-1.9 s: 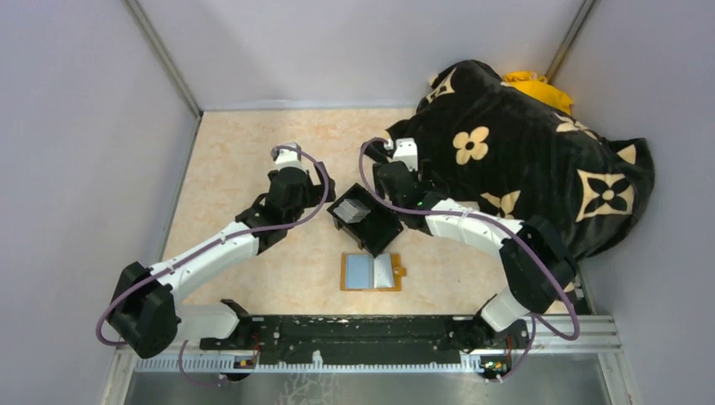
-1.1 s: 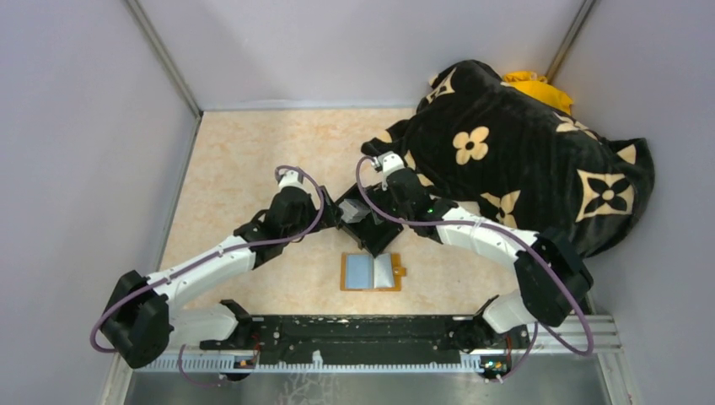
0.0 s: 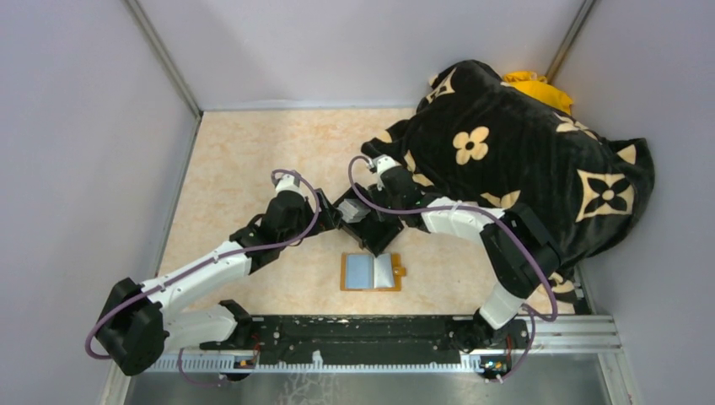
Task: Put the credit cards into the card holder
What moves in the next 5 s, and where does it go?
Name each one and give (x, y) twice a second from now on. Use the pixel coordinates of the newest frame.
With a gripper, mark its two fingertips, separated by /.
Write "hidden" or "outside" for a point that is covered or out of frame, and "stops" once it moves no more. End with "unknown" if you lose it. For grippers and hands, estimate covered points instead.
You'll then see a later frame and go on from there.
black card tray: (365, 218) (353, 200) (345, 186) stops
silver card with black stripe: (353, 209) (344, 189) (335, 176) stops
robot's left gripper: (315, 220)/(340, 213) (314, 220)/(339, 212) (312, 221)/(338, 213) (313, 224)/(338, 215) (318, 234)/(341, 228) (321, 256)/(343, 253) (318, 266)/(340, 262) stops
robot's right gripper: (378, 208)/(386, 204) (369, 193)/(372, 191) (358, 178)/(361, 175) (350, 172)/(361, 161) (351, 157)/(366, 144) (342, 177)/(356, 164) (330, 178)/(343, 166) (327, 170)/(339, 160) (325, 171)/(336, 163) stops

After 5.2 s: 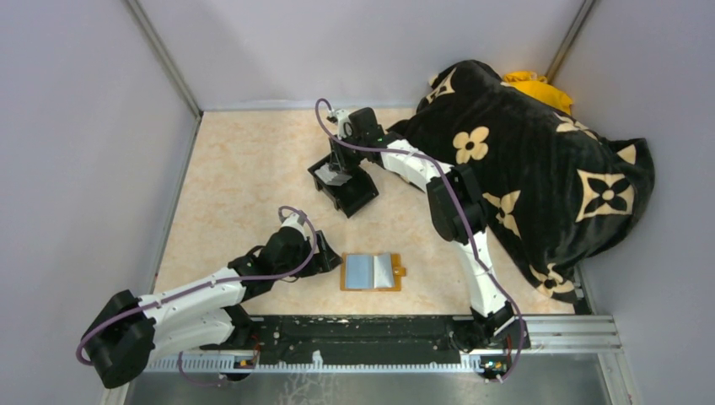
silver card with black stripe: (333, 173) (334, 173) (336, 170) (340, 167) (347, 163) (354, 174) (363, 205) (365, 218) (361, 223) (357, 219) (356, 211)
robot's left gripper: (320, 264)/(341, 259) (320, 264)/(341, 259) (321, 263)/(341, 258) (321, 258)/(341, 253) (319, 232)/(341, 225) (312, 199)/(337, 195) (339, 198)/(359, 210) (346, 206)/(357, 217) (354, 219)/(360, 227) (359, 221)/(359, 221) (355, 210)/(355, 210)
robot's right gripper: (329, 170)/(332, 168) (329, 169)/(331, 168) (331, 167)/(332, 166) (337, 164)/(338, 164) (345, 155)/(345, 155) (357, 166)/(357, 165) (368, 197)/(368, 196) (370, 207)/(370, 207) (364, 209)/(364, 209) (364, 204)/(368, 201) (370, 207)/(380, 200)

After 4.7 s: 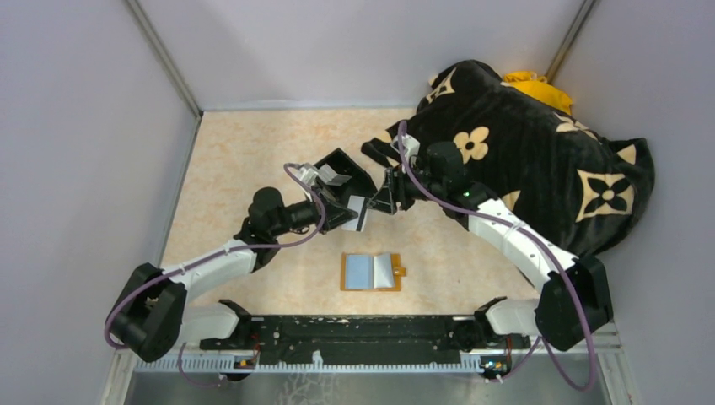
silver card with black stripe: (355, 214) (357, 209) (359, 205) (360, 206) (369, 228) (380, 259) (379, 267) (377, 270) (377, 271) (375, 271) (371, 275)
robot's left gripper: (357, 213)/(357, 213) (357, 207)/(357, 207) (360, 206)/(360, 206) (352, 209)/(354, 209) (331, 224)/(340, 222) (336, 252)/(343, 252) (340, 264)/(346, 264) stops
robot's right gripper: (367, 204)/(377, 197) (369, 207)/(377, 202) (364, 202)/(367, 200) (362, 201)/(362, 201) (373, 219)/(373, 219) (384, 257)/(385, 257) (383, 264)/(384, 264) (381, 265)/(381, 265) (381, 267)/(381, 267) (378, 266)/(378, 266) (375, 269)/(375, 269)

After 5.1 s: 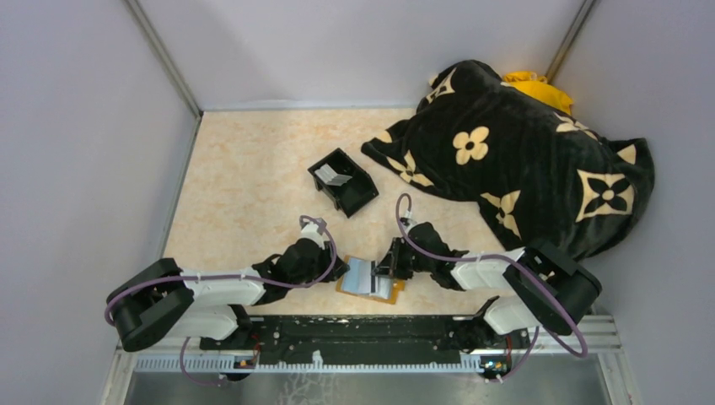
silver card with black stripe: (370, 276) (376, 279) (377, 277) (367, 269) (353, 255) (353, 253) (353, 253) (353, 253) (352, 261) stops
open tan card holder: (371, 280) (376, 282) (377, 280) (368, 271) (354, 256) (354, 254) (354, 253) (353, 252) (355, 258) stops
robot's left gripper: (343, 267)/(349, 267) (344, 268)/(350, 268) (345, 268)/(349, 268) (336, 274)/(340, 274) (332, 276)/(337, 276) (338, 275)/(342, 275) (343, 275)/(348, 275) (343, 274)/(348, 273) (345, 263)/(350, 263) (342, 267)/(346, 266) (337, 289)/(343, 289)
robot's right gripper: (373, 272)/(373, 272) (370, 273)/(381, 274) (373, 271)/(384, 272) (358, 261)/(368, 261) (342, 242)/(352, 243) (341, 241)/(352, 241) (339, 241)/(351, 241) (338, 240)/(351, 241) (333, 253)/(346, 253) (335, 252)/(350, 251) (338, 245)/(352, 244)

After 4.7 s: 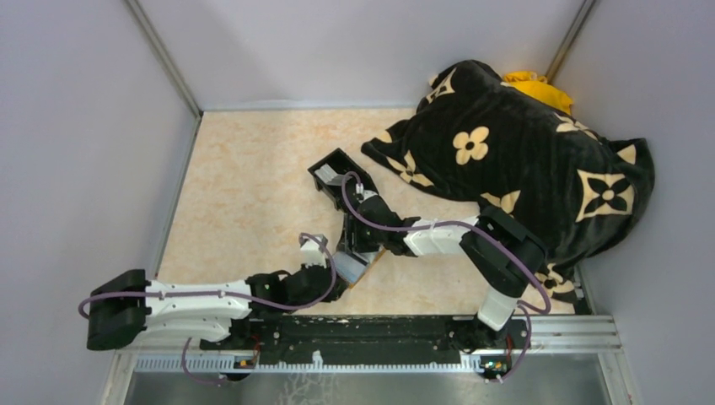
robot's left gripper: (342, 283)/(347, 283) (339, 284)/(344, 284) (343, 280)/(347, 280) (343, 280)/(347, 280) (343, 280)/(347, 280) (343, 279)/(347, 279) (344, 279)/(349, 279) (345, 279)/(349, 279) (331, 273)/(337, 272) (327, 270)/(333, 269) (323, 266)/(330, 264)
robot's right gripper: (338, 248)/(352, 247) (338, 245)/(353, 243) (342, 243)/(356, 240) (352, 232)/(353, 232) (356, 241)/(356, 241) (353, 246)/(353, 245) (351, 248)/(352, 248) (352, 250)/(353, 250) (355, 254)/(356, 253) (352, 237)/(356, 236) (336, 188)/(348, 183)

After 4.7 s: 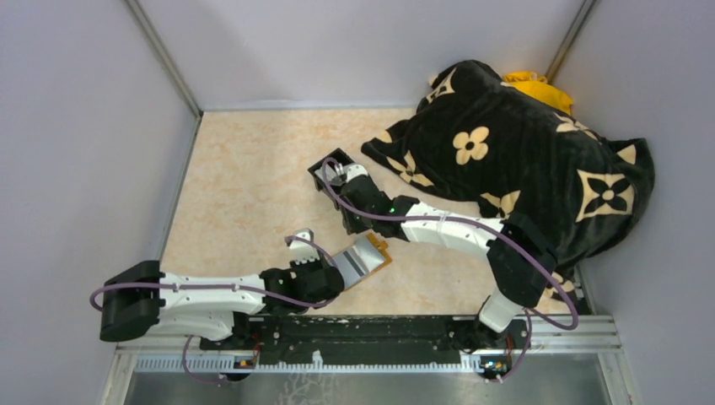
black credit card: hidden hidden hidden hidden hidden hidden (335, 172) (335, 171) (340, 169) (348, 176) (358, 203)
robot's left gripper: (326, 268)/(332, 267) (320, 265)/(327, 263) (309, 263)/(328, 257) (304, 261)/(328, 254) (303, 259)/(327, 252) (303, 258)/(327, 251) (304, 257)/(328, 250) (305, 256)/(328, 250) (305, 257)/(329, 251) (311, 245)/(337, 240) (326, 216)/(350, 223)
robot's right gripper: (345, 223)/(352, 220) (333, 178)/(347, 172) (327, 169)/(339, 163) (324, 172)/(336, 167) (326, 172)/(337, 167) (327, 171)/(333, 168) (325, 171)/(331, 169) (325, 170)/(330, 168) (333, 163)/(335, 162) (347, 160)/(347, 160) (365, 165)/(365, 165)

